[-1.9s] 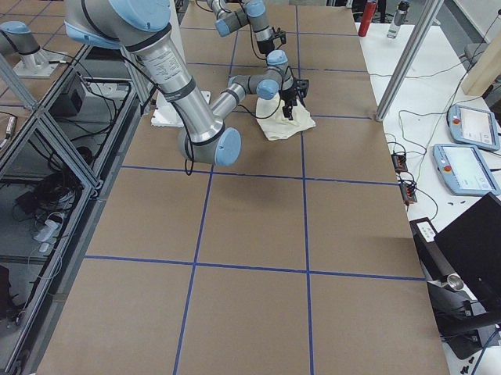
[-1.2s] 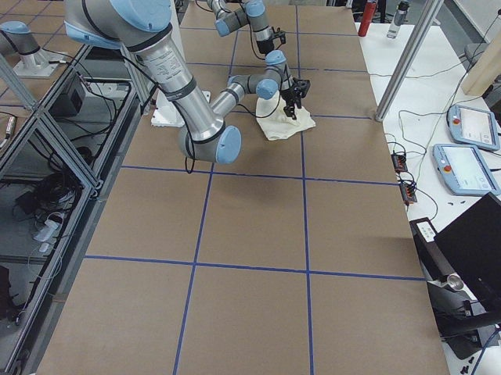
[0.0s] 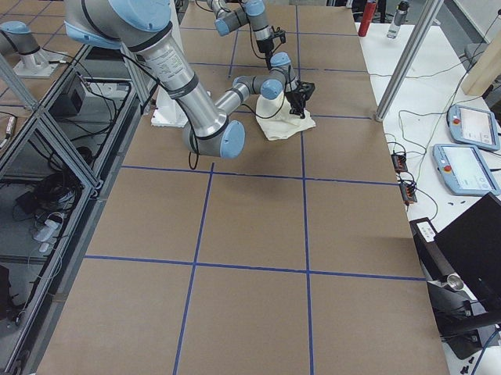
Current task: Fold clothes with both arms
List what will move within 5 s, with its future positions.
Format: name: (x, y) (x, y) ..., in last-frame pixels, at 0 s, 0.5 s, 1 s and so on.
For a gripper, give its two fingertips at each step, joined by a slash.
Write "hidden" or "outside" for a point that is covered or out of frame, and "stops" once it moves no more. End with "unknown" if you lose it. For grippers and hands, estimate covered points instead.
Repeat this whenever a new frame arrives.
robot's left gripper: (274, 69)/(274, 77) (273, 69)/(274, 76) (273, 70)/(273, 77) (273, 76)/(274, 82) (275, 85)/(277, 89) (274, 87)/(277, 90) (274, 90)/(277, 92) (276, 94)/(277, 95) (277, 95)/(277, 95) (274, 93)/(274, 93) (254, 95)/(255, 95)
robot's right gripper: (304, 119)/(304, 119) (309, 123)/(309, 123) (312, 124)/(311, 126) (321, 101)/(316, 111) (324, 98)/(321, 113) (323, 101)/(320, 116) (323, 102)/(320, 117) stops

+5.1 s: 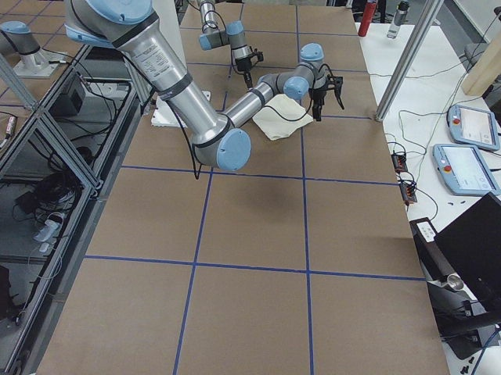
robot's left gripper: (253, 95)/(253, 95) (247, 95)/(247, 95) (243, 85)/(244, 87) (247, 89)/(249, 93) (251, 96)/(254, 100) (251, 98)/(255, 103) (252, 96)/(255, 101) (263, 73)/(262, 79) (281, 34)/(276, 43) outside/(282, 3) outside
robot's right gripper: (322, 106)/(319, 121) (322, 106)/(319, 121) (322, 106)/(319, 121) (322, 106)/(319, 121) (322, 106)/(319, 121) (322, 107)/(319, 122) (321, 108)/(318, 123) (320, 118)/(319, 133) (322, 151)/(327, 168) (298, 213)/(306, 237) (253, 250)/(258, 277)

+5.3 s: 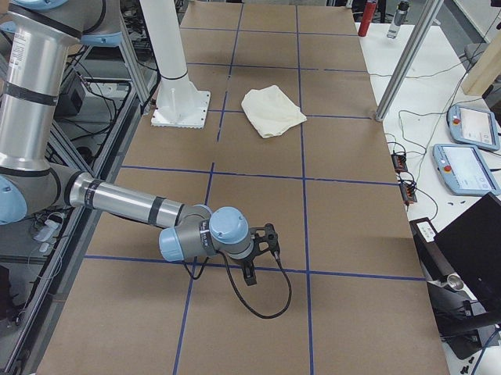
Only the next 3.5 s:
robot's right gripper: (247, 250)/(253, 277) (247, 251)/(251, 278) (253, 244)/(253, 271) (253, 249)/(253, 276) (253, 248)/(253, 275) (255, 243)/(256, 270) stops

